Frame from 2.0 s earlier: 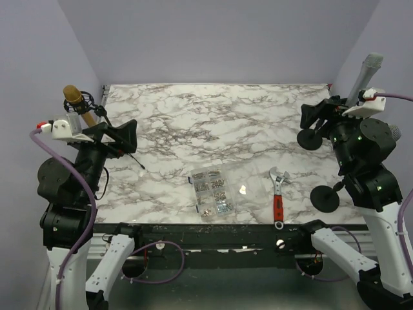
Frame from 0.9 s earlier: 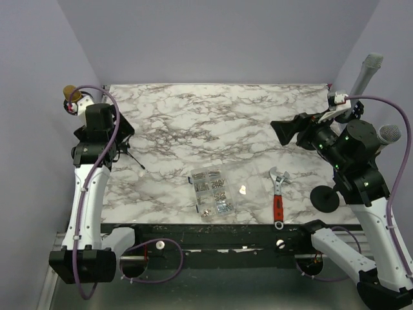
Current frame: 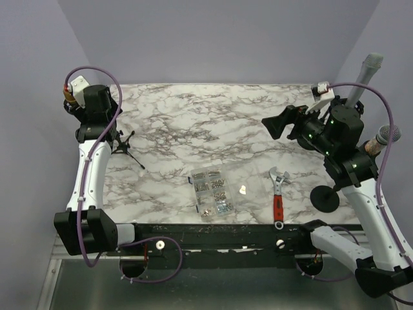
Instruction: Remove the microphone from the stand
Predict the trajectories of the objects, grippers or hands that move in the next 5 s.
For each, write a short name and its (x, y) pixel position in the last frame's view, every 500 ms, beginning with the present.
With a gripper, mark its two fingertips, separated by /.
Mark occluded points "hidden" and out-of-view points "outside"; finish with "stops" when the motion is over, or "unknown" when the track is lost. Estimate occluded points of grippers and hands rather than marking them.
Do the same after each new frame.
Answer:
gold microphone: (81, 108) (82, 108) (96, 105) (132, 104) (154, 105) (163, 106) (163, 106) (163, 106) (163, 106) (162, 104) (155, 91)
black tripod microphone stand: (107, 128) (108, 128) (119, 129) (148, 130) (167, 131) (175, 132) stops
robot's left gripper: (93, 118)/(109, 107) (102, 115)/(109, 111) (116, 114)/(122, 110) (151, 115)/(159, 114) (174, 120)/(181, 120) (164, 116)/(188, 118) (141, 81)/(168, 80) (147, 82)/(172, 81) (151, 87)/(168, 88) (154, 89)/(167, 89) (150, 71)/(164, 72)
robot's right gripper: (264, 119)/(285, 114) (237, 129)/(257, 122) (219, 139)/(240, 131) (206, 144)/(226, 136) (196, 151)/(216, 142) (196, 146)/(216, 137) (205, 141)/(226, 133) (209, 140)/(231, 132) stops

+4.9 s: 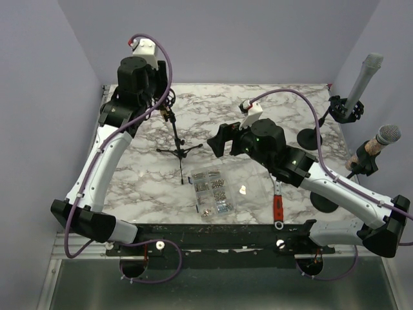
gold microphone: (159, 95) (137, 73) (114, 104) (133, 157) (158, 187) (166, 198) (167, 193) (166, 193) (162, 200) stops
robot's left gripper: (151, 78)/(165, 79) (127, 47)/(145, 47) (90, 95)/(108, 92) (122, 150)/(136, 146) (145, 175)/(155, 169) (150, 188)/(156, 179) (149, 187)/(154, 177) (144, 188)/(154, 170) (137, 177)/(149, 159) (146, 170)/(160, 159) (160, 133)/(174, 134)
robot's right gripper: (209, 140)/(230, 133) (208, 142)/(230, 135) (206, 143)/(227, 136) (206, 145)/(227, 137) (206, 145)/(227, 137) (206, 146)/(227, 139) (205, 147)/(227, 140) (204, 149)/(225, 142) (194, 151)/(215, 145) (190, 155)/(209, 152) (193, 148)/(207, 149)

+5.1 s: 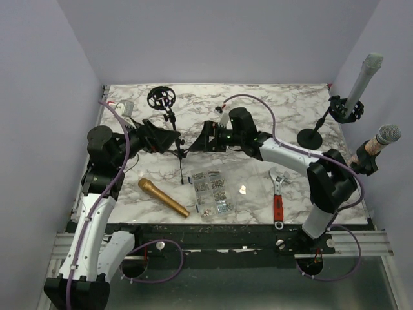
black tripod microphone stand: (175, 132) (175, 132) (175, 132) (175, 132) (175, 131) (177, 127) (179, 125) (183, 124) stops
robot's left gripper: (164, 129)/(178, 131) (157, 113)/(175, 114) (155, 119)/(174, 124) (157, 120)/(175, 125) (157, 120)/(175, 125) (140, 119)/(162, 120) (133, 121)/(155, 120) (131, 122)/(154, 120) (130, 122)/(152, 120) (152, 119)/(171, 120) (163, 109)/(176, 103)
robot's right gripper: (190, 149)/(202, 150) (180, 149)/(185, 152) (180, 143)/(182, 146) (180, 143)/(181, 144) (182, 142)/(182, 142) (183, 138)/(185, 137) (183, 136)/(185, 135) (183, 136)/(185, 134) (185, 146)/(197, 133) (199, 158)/(218, 144) (203, 164)/(223, 154)

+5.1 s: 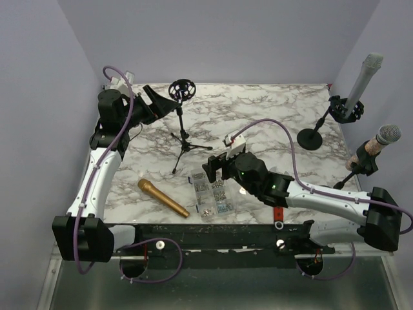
black tripod microphone stand: (185, 125) (185, 127) (185, 131) (185, 133) (185, 133) (185, 133) (187, 131) (193, 125) (204, 117) stops
robot's left gripper: (164, 109)/(176, 102) (167, 117)/(177, 111) (163, 109)/(177, 106) (170, 120)/(185, 116) (170, 134)/(190, 136) (172, 153)/(187, 152) (177, 148)/(188, 147) (182, 143)/(191, 142) (189, 131)/(198, 130) (178, 144)/(192, 140) (170, 102)/(187, 106)
robot's right gripper: (203, 164)/(224, 154) (205, 164)/(225, 155) (208, 165)/(228, 157) (206, 167)/(227, 159) (217, 165)/(237, 157) (231, 165)/(251, 156) (238, 163)/(258, 154) (235, 164)/(255, 156) (234, 165)/(255, 156) (234, 164)/(256, 156) (229, 139)/(255, 133)

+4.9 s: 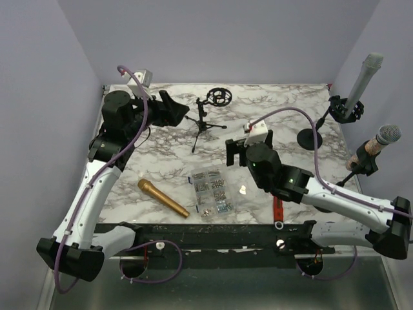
silver microphone: (361, 85) (361, 85) (361, 85) (361, 85) (360, 83) hidden (256, 76) (198, 123) (166, 150) (162, 163) (165, 172)
robot's left gripper: (171, 105)/(188, 107) (172, 121)/(189, 126) (180, 122)/(197, 130) (181, 123)/(198, 130) (182, 123)/(199, 130) (182, 123)/(199, 130) (171, 120)/(191, 125) (108, 123)/(134, 113) (88, 133)/(112, 116) (91, 132)/(115, 115) (94, 131)/(117, 115)
robot's right gripper: (229, 145)/(254, 139) (279, 86)/(308, 92) (337, 73)/(365, 85) (342, 82)/(367, 93) (354, 89)/(363, 93) (363, 69)/(374, 74) (292, 58)/(303, 59) (187, 134)/(194, 130) (163, 161)/(169, 155) (161, 171)/(167, 165) (164, 180)/(170, 174)

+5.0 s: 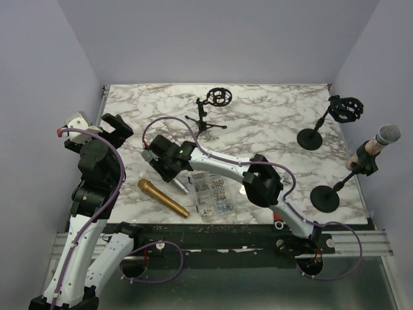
robot's left gripper: (93, 131)/(117, 115) (95, 130)/(119, 115) (96, 130)/(120, 115) (98, 129)/(122, 114) (98, 129)/(122, 115) (101, 128)/(125, 114) (108, 127)/(131, 114) (113, 126)/(137, 114) (114, 126)/(137, 114) (116, 126)/(139, 114) (119, 126)/(142, 115)
robot's right gripper: (164, 180)/(170, 174) (167, 184)/(172, 178) (166, 184)/(172, 178) (166, 184)/(173, 177) (162, 163)/(177, 150) (252, 115)/(276, 114) (316, 83)/(342, 92) (333, 89)/(351, 95) (333, 91)/(344, 94) (331, 94)/(346, 98) (331, 96)/(352, 102)

